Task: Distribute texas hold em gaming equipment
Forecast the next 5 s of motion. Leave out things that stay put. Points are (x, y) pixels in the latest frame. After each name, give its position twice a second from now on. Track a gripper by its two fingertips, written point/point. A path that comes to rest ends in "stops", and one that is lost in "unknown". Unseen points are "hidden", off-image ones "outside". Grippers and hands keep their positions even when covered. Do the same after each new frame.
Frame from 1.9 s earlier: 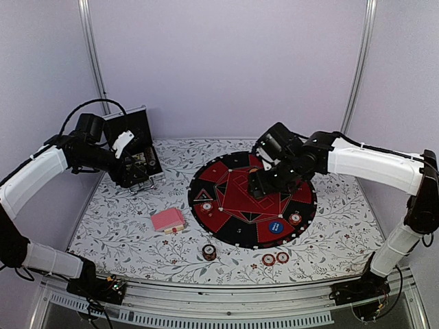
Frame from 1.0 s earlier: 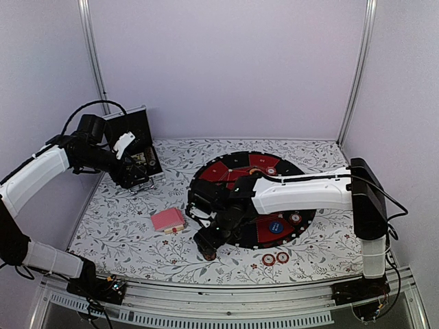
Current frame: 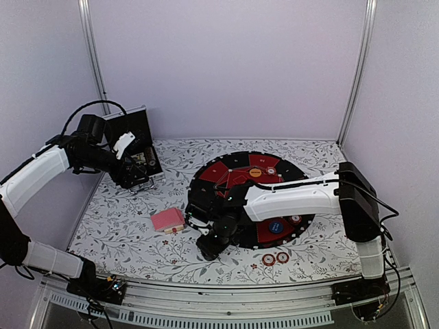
robot's right gripper: (205, 256)/(215, 247) (206, 254)/(215, 246) (207, 236)/(216, 229) (214, 209)/(224, 204) (213, 217)/(222, 212) (212, 220)/(221, 215) (210, 221)/(222, 213) (208, 228)/(224, 218) (202, 255)/(220, 240) (198, 258)/(213, 245) (202, 260)/(215, 247)

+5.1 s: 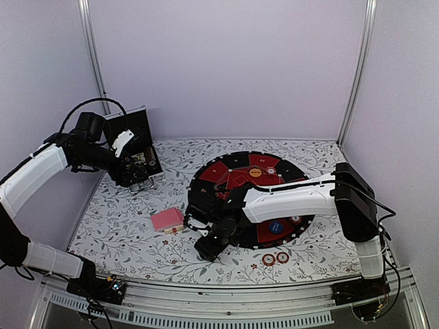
robot's right gripper: (202, 259)/(215, 247) (204, 257)/(214, 247) (203, 255)/(213, 246) (202, 257)/(215, 244) (203, 256)/(214, 246) (203, 257)/(214, 246) (204, 258)/(214, 248) (205, 256)/(213, 248) (205, 246)/(213, 238) (234, 193)/(244, 189) (267, 172)/(276, 171)

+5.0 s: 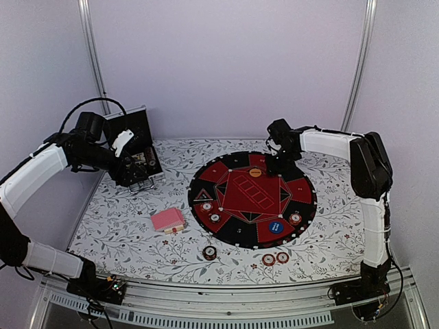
robot's right gripper: (268, 173)/(277, 172) (281, 173)/(289, 173) (279, 170)/(288, 170) (276, 169)/(290, 168) (232, 168)/(251, 162) (200, 251)/(219, 236) (204, 261)/(220, 247) (206, 258)/(219, 246) (204, 257)/(214, 247) stops

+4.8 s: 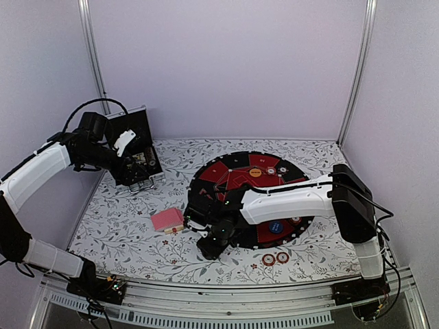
robot's left gripper: (136, 163)/(149, 177) (136, 163)/(149, 177) (136, 163)/(149, 177) (137, 165)/(149, 180) (148, 184)/(158, 201) (154, 208)/(160, 227) (157, 213)/(163, 232) stops
robot's right gripper: (206, 255)/(214, 247) (207, 251)/(215, 243) (226, 241)/(235, 234) (259, 239)/(269, 234) (254, 237)/(270, 230) (245, 219)/(267, 211) (240, 205)/(264, 199) (239, 205)/(262, 199) (239, 205)/(261, 200) (237, 207)/(258, 203) (231, 209)/(253, 206)

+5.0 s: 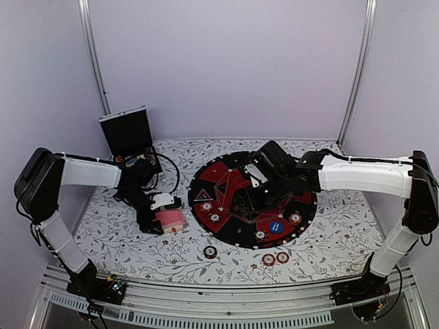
deck of red-backed cards: (168, 219) (169, 217) (169, 216) (169, 213) (174, 203) stops
robot's left gripper: (159, 214)/(162, 233) (160, 215)/(162, 230) (160, 215)/(162, 228) (161, 212)/(162, 226) (165, 201)/(167, 216) (169, 203)/(170, 218) (170, 200)/(171, 215) (170, 200)/(171, 215) (170, 190)/(173, 215) (168, 174)/(171, 201) (176, 192)/(176, 218)
robot's right gripper: (231, 210)/(252, 206) (225, 215)/(246, 214) (216, 214)/(235, 217) (209, 214)/(225, 220) (198, 208)/(210, 217) (187, 200)/(196, 212) (182, 198)/(188, 209) (180, 200)/(183, 208) (181, 201)/(182, 204) (181, 200)/(182, 203) (179, 204)/(180, 207)

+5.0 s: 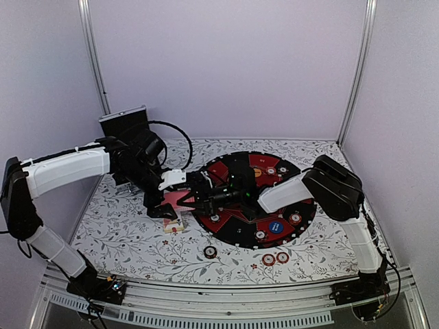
deck of red-backed cards: (177, 202) (178, 199) (181, 200) (184, 202) (185, 202) (185, 202) (186, 202) (186, 201) (186, 201) (186, 203) (185, 205)
robot's left gripper: (176, 193)/(176, 218) (177, 191)/(177, 216) (178, 193)/(178, 212) (183, 197)/(181, 215) (183, 196)/(181, 214) (183, 196)/(181, 214) (184, 192)/(182, 218) (184, 195)/(182, 217) (183, 196)/(182, 213) (183, 197)/(181, 214) (182, 201)/(181, 217)

